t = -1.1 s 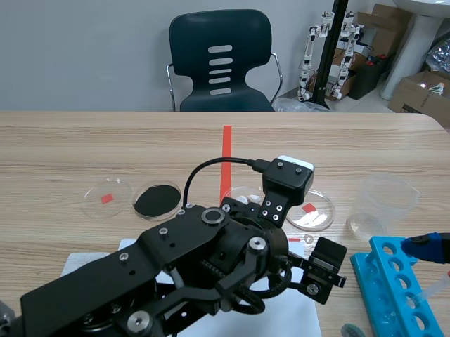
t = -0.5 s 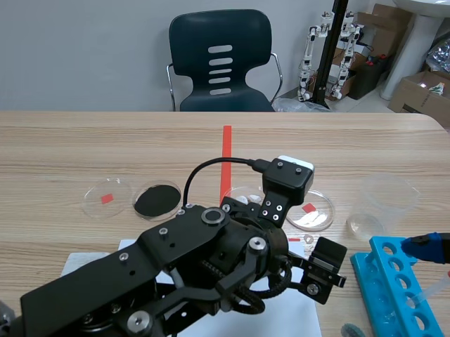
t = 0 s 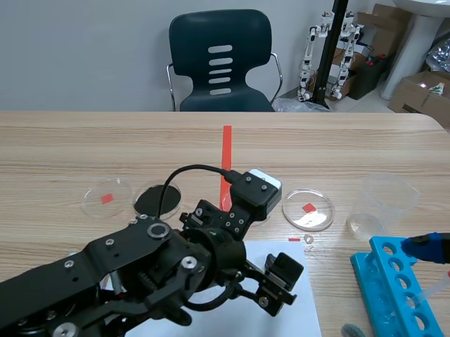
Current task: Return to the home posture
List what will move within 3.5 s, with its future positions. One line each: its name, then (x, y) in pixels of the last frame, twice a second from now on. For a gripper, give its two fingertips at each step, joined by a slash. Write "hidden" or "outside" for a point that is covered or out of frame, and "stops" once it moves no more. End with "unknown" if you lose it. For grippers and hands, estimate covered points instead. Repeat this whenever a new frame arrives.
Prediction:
robot's left gripper: (241, 234)/(285, 262) (187, 203)/(231, 231) (101, 210)/(147, 237) (50, 225)/(101, 260) (25, 236)/(78, 272) stops

